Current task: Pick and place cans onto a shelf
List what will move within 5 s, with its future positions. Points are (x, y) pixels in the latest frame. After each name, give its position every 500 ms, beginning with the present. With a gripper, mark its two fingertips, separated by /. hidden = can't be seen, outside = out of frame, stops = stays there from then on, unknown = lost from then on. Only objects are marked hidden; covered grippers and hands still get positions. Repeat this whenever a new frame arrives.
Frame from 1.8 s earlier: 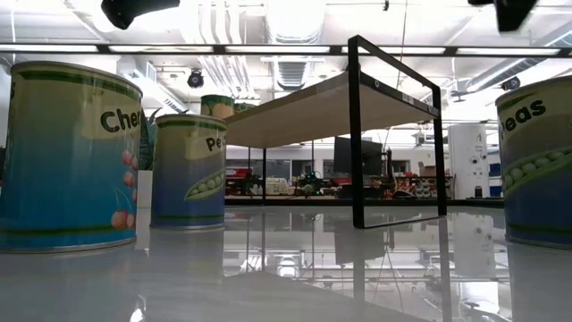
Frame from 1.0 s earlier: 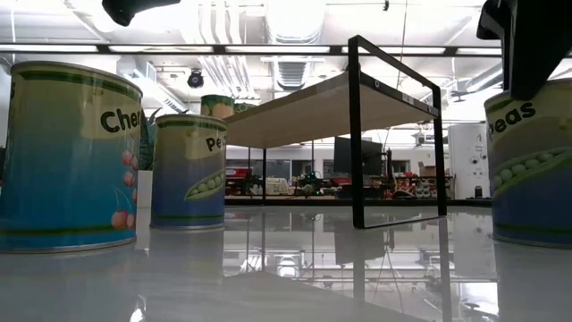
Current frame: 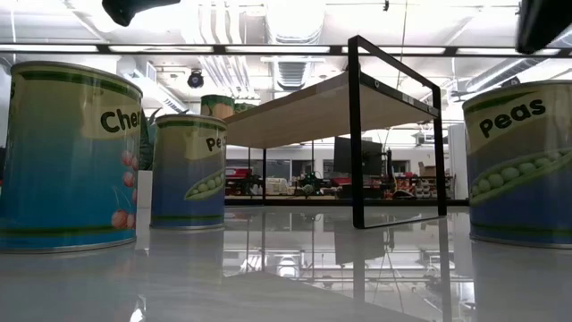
blue cherries can: (71, 157) (71, 157) (71, 157) (71, 157) (71, 157) (71, 157) (71, 157) (71, 157) (74, 158) (105, 138) (177, 86)
peas can: (527, 165) (516, 165) (505, 165) (509, 166) (522, 168) (530, 168) stops
robot's left gripper: outside outside outside outside outside (186, 49)/(176, 17) (127, 66)/(77, 31) (93, 67)/(3, 35) (64, 124)/(47, 122) (67, 42)/(67, 42) outside
robot's right gripper: (534, 43)/(532, 44) (535, 51)/(501, 60) (509, 111)/(499, 111) (519, 72)/(519, 72) (509, 56)/(509, 56) outside outside outside outside outside outside

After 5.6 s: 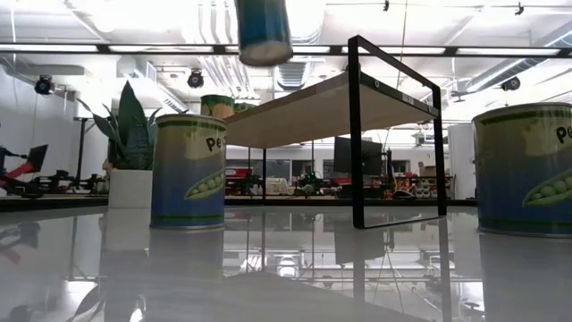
blue cherries can: (263, 23) (276, 52) (275, 67) (270, 75) stops
robot's left gripper: outside (257, 15)/(257, 15) (259, 31)/(259, 31) (257, 45)/(257, 45) (257, 31)/(247, 29) (231, 19)/(227, 18) (254, 33)/(254, 33) (253, 40)/(253, 40) (253, 56)/(253, 56) (241, 73)/(241, 73) (250, 64)/(250, 64)
robot's right gripper: outside outside outside outside outside (351, 42)/(351, 42) (305, 51)/(305, 51) (285, 75)/(285, 75) (291, 64)/(291, 64) (301, 69)/(301, 69) (289, 72)/(289, 72)

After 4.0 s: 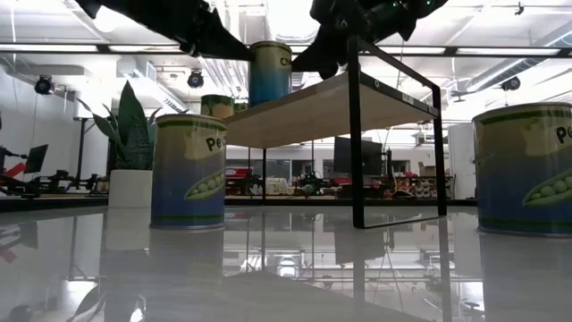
blue cherries can: (270, 76) (269, 77) (268, 77) (267, 78) (265, 78) (262, 80) (260, 81) (258, 82) (253, 83) stops
robot's left gripper: (253, 56)/(253, 56) (241, 73)/(241, 73) (250, 64)/(250, 64) (236, 83)/(236, 83) (241, 76)/(241, 76) (237, 79)/(237, 79) (239, 77)/(239, 77) (227, 51)/(227, 51) (217, 34)/(217, 34) (229, 17)/(229, 17) (244, 44)/(244, 44)
robot's right gripper: (291, 64)/(291, 64) (301, 69)/(301, 69) (289, 72)/(289, 72) (294, 70)/(294, 70) (288, 67)/(288, 67) (286, 69)/(286, 69) (283, 70)/(283, 70) (291, 77)/(291, 77) (282, 79)/(282, 79) (278, 74)/(278, 74) (267, 65)/(267, 65)

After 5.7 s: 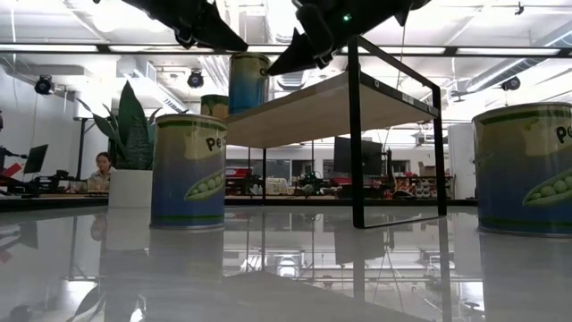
robot's left gripper: (244, 47)/(244, 47) (216, 49)/(216, 49) (205, 46)/(205, 46) (201, 43)/(201, 43) (201, 43)/(201, 43) (203, 44)/(203, 44) (203, 44)/(203, 44) (203, 44)/(203, 44) (203, 40)/(203, 40) (196, 5)/(196, 5) outside
robot's right gripper: (273, 70)/(273, 70) (281, 46)/(281, 46) (247, 36)/(247, 36) (254, 54)/(255, 54) (263, 51)/(263, 51) (249, 53)/(249, 53) (252, 69)/(252, 69) (253, 68)/(253, 68) (249, 35)/(249, 35) outside (424, 17)/(424, 17)

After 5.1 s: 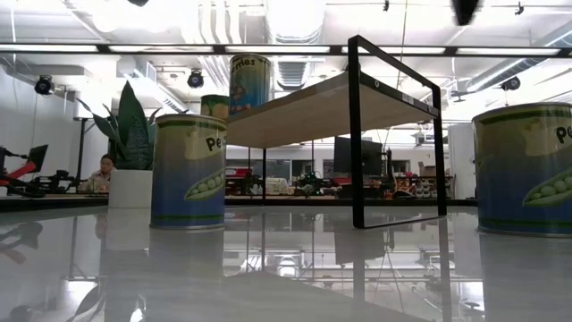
peas can: (527, 170) (527, 170) (527, 170) (527, 170) (527, 170) (527, 169) (524, 127) (518, 21) (456, 16) (380, 35) (319, 52)
robot's right gripper: (463, 22)/(463, 22) (511, 43)/(506, 52) (509, 45)/(510, 70) (515, 77)/(533, 100) (524, 88)/(537, 110) (524, 108)/(536, 123) (525, 120)/(540, 130) outside outside outside/(349, 18) (320, 29)/(340, 47)

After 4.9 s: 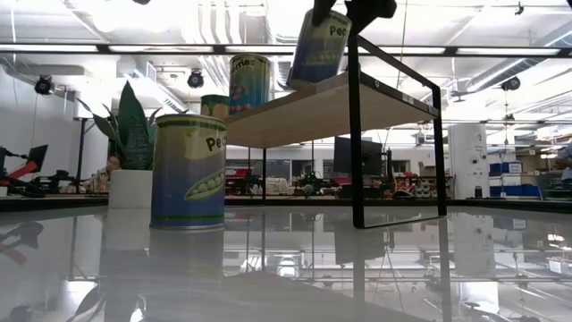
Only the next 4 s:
robot's left gripper: outside outside outside outside (314, 8)/(314, 8) (313, 39)/(313, 39) (304, 52)/(304, 52) (284, 52)/(284, 52) (252, 16)/(252, 16)
robot's right gripper: (320, 26)/(341, 45) (316, 30)/(339, 49) (315, 1)/(333, 23) (354, 28)/(355, 30) (341, 60)/(341, 60) (337, 63)/(337, 64) (344, 61)/(344, 61) (347, 46)/(347, 46) (349, 52)/(349, 52)

